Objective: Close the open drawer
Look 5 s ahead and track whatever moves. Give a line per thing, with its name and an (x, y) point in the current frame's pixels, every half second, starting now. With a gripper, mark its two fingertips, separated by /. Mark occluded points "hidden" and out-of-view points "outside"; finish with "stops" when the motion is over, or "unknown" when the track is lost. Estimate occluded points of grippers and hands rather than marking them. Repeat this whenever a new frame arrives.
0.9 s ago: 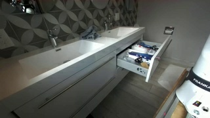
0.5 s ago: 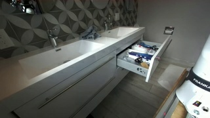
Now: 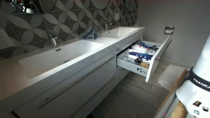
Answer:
gripper: outside (128, 1)/(114, 2) (141, 13)/(128, 15) (149, 25)/(137, 26) (158, 32)/(146, 35) (158, 32)/(146, 36) (162, 38)/(152, 41) (166, 47)/(162, 48) (163, 50)/(163, 50) (162, 50)/(162, 51) (159, 50)/(159, 50)

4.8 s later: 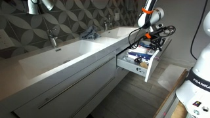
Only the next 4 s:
white vanity drawer with metal handle: (145, 57) (139, 55) (132, 54) (125, 52) (122, 52) stops
gripper: (161, 51)/(161, 51) (153, 50)/(153, 50) (139, 49)/(139, 49) (132, 49)/(132, 49) (129, 48)/(129, 48) (129, 45)/(129, 45) (140, 46)/(140, 45) (152, 39)/(146, 39) (158, 23)/(146, 25)

